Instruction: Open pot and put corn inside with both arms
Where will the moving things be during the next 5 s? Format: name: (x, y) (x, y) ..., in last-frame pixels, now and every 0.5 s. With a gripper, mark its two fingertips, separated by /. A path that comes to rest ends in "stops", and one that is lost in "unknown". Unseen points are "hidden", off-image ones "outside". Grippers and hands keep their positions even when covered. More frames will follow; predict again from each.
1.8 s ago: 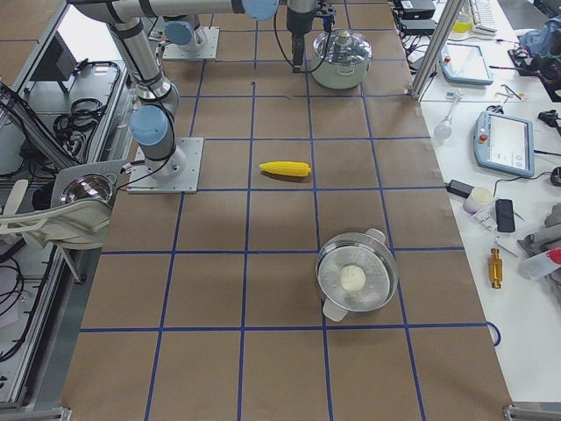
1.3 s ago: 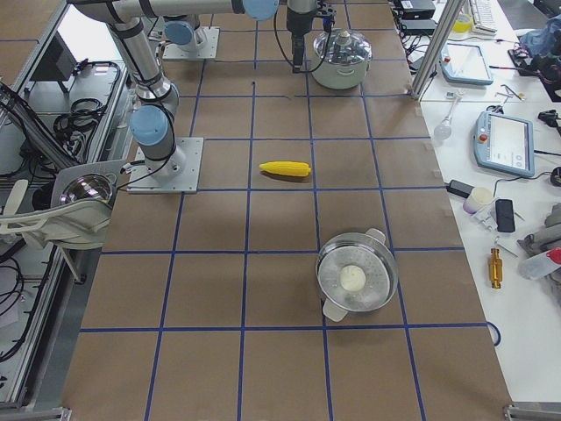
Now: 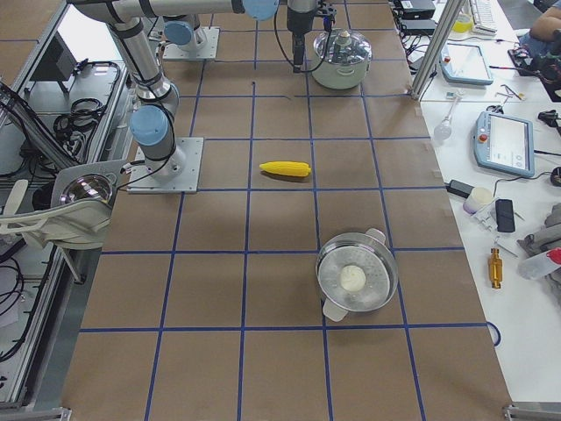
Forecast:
yellow corn cob: (286, 168) (286, 168) (286, 168) (286, 168) (286, 168) (286, 168) (286, 168) (286, 168) (293, 164) (309, 148) (322, 123)
left gripper: (296, 72)/(296, 66) (297, 78)/(297, 72) (298, 92)/(299, 85) (300, 122)/(300, 114) (301, 152)/(302, 144) (295, 165)/(296, 156) (290, 171)/(291, 162) (289, 173)/(290, 165) (296, 170)/(297, 162) (312, 155)/(312, 147) (325, 129)/(326, 122)

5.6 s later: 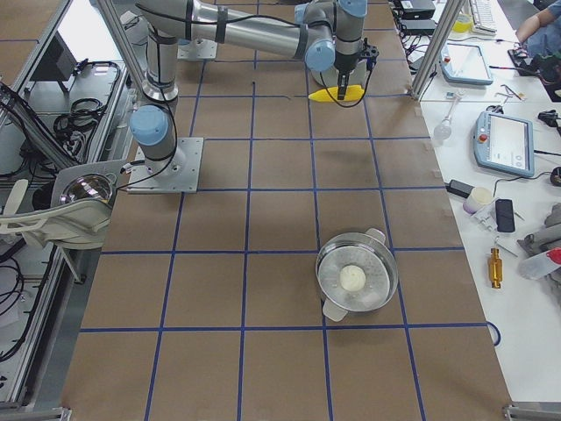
yellow corn cob: (337, 94) (339, 75) (342, 56) (345, 37) (343, 48) (341, 58) stops
left gripper: (341, 99)/(341, 92) (344, 80)/(344, 74) (347, 61)/(346, 55) (350, 42)/(349, 36) (349, 42)/(348, 37) (348, 47)/(347, 40) (341, 62)/(341, 55) (320, 78)/(320, 70) (293, 75)/(293, 68) (291, 73)/(291, 66) (288, 71)/(288, 65)
right gripper: (329, 26)/(329, 21) (322, 24)/(322, 19) (316, 22)/(316, 16) (310, 19)/(310, 14) (308, 19)/(308, 13) (307, 17)/(307, 10) (308, 13)/(308, 6) outside outside outside outside

